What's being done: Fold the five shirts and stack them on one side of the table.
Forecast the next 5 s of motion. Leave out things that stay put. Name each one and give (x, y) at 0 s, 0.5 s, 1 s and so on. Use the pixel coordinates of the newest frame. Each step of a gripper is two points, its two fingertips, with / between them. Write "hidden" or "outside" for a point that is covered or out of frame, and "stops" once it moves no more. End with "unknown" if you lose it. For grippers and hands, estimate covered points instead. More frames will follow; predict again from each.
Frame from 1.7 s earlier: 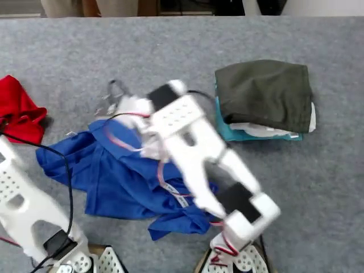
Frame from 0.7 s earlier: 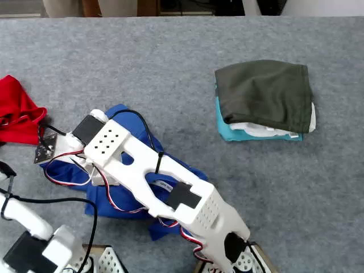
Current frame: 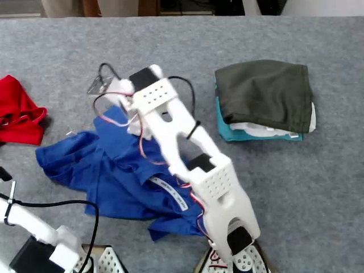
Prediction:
blue shirt: (130, 173) (130, 173) (131, 173) (134, 172) (142, 171) (141, 173) (129, 184) (123, 191) stops
left gripper: (12, 179)/(3, 181) (54, 179)/(40, 180) (66, 179)/(55, 180) (70, 179)/(65, 180) (119, 162)/(116, 165) (93, 193)/(89, 195) (56, 210)/(52, 213) (61, 223)/(55, 225) (48, 197)/(40, 198) (41, 181)/(31, 182) (41, 181)/(31, 182)
right gripper: (140, 135)/(144, 133) (131, 165)/(134, 161) (143, 152)/(146, 150) (160, 130)/(164, 127) (197, 141)/(200, 139) (218, 152)/(222, 150) (217, 175)/(220, 173) (220, 173)/(226, 168) (191, 143)/(203, 136) (176, 124)/(190, 118) (179, 127)/(191, 120)

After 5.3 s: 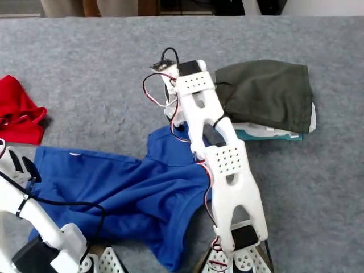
blue shirt: (123, 191) (123, 191) (124, 190) (130, 184) (132, 181) stops
left gripper: (41, 181)/(31, 182) (41, 181)/(31, 182) (39, 179)/(29, 179) (32, 169)/(18, 166) (42, 158)/(28, 160) (48, 142)/(33, 152) (42, 142)/(28, 155) (47, 147)/(34, 158) (46, 139)/(33, 152) (51, 140)/(38, 153) (51, 143)/(42, 152)
right gripper: (179, 130)/(190, 122) (181, 125)/(187, 121) (182, 120)/(186, 117) (187, 101)/(190, 99) (189, 93)/(193, 92) (188, 99)/(191, 97) stops

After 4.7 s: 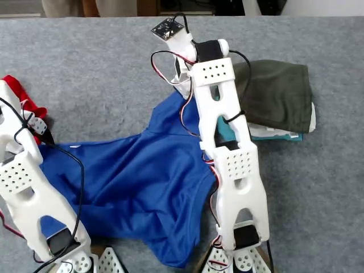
blue shirt: (131, 181) (131, 179) (131, 177) (136, 131) (163, 136) (177, 170) (157, 147) (140, 129) (129, 118) (129, 132) (136, 146)
left gripper: (54, 144)/(42, 154) (50, 143)/(42, 150) (45, 142)/(43, 146) (13, 108)/(9, 112) outside (5, 200)/(1, 204) (5, 168)/(1, 172) (9, 128)/(5, 131) (21, 74)/(17, 78) (27, 99)/(23, 103) (42, 138)/(38, 142)
right gripper: (188, 99)/(191, 97) (187, 94)/(191, 93) (187, 90)/(190, 88) (221, 24)/(228, 22) (301, 33)/(310, 31) (337, 65)/(343, 61) (287, 29)/(294, 26) (242, 6)/(249, 4) (204, 5)/(209, 3) (202, 35)/(206, 33) (210, 85)/(214, 82)

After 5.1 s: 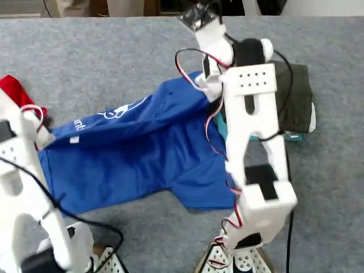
blue shirt: (137, 148) (139, 152) (140, 155) (140, 157) stops
left gripper: (45, 146)/(42, 149) (51, 169)/(48, 172) (56, 186)/(52, 189) (57, 191)/(53, 194) (64, 191)/(55, 196) (64, 177)/(52, 182) (58, 162)/(48, 164) (60, 166)/(50, 168) stops
right gripper: (212, 95)/(216, 93) (225, 139)/(229, 137) (234, 176)/(238, 174) (236, 190)/(240, 188) (237, 194)/(244, 190) (222, 183)/(232, 177) (202, 173)/(214, 166) (201, 193)/(213, 185) (207, 194)/(217, 187) (212, 189)/(219, 183) (215, 195)/(222, 187)

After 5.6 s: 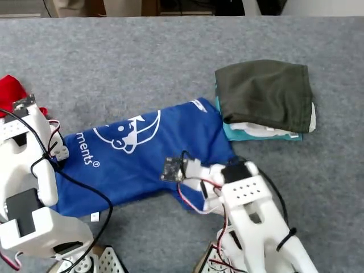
left gripper: (61, 168)/(51, 170) (58, 160)/(47, 164) (48, 158)/(40, 163) (45, 166)/(37, 170) (50, 181)/(40, 184) (60, 196)/(50, 197) (59, 198)/(49, 199) (59, 200)/(50, 202) stops
right gripper: (219, 202)/(226, 192) (197, 132)/(208, 125) (197, 110)/(207, 105) (196, 106)/(206, 102) (196, 115)/(208, 110) (209, 142)/(221, 136) (220, 159)/(231, 152) (221, 199)/(228, 187) (217, 208)/(222, 198) (214, 206)/(218, 200) (211, 188)/(214, 185)

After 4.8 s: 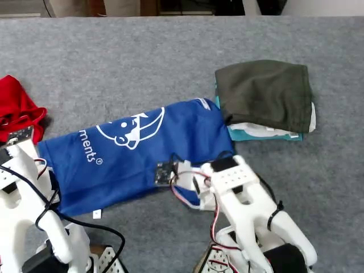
blue shirt: (142, 158) (137, 155) (133, 154) (132, 153) (131, 153) (131, 153) (131, 153) (131, 153) (130, 153) (122, 152) (111, 151)
left gripper: (59, 200)/(50, 203) (59, 200)/(50, 203) (59, 200)/(50, 203) (59, 200)/(50, 203) (47, 185)/(35, 180) (46, 179)/(31, 173) (56, 177)/(39, 181) (53, 175)/(40, 180) (46, 172)/(39, 176) (44, 159)/(40, 163) (46, 140)/(41, 143)
right gripper: (213, 203)/(216, 200) (200, 170)/(203, 167) (172, 143)/(176, 139) (170, 120)/(175, 116) (189, 134)/(198, 126) (213, 163)/(221, 154) (219, 174)/(228, 164) (220, 175)/(228, 165) (220, 175)/(228, 165) (220, 172)/(229, 162) (221, 166)/(230, 158)

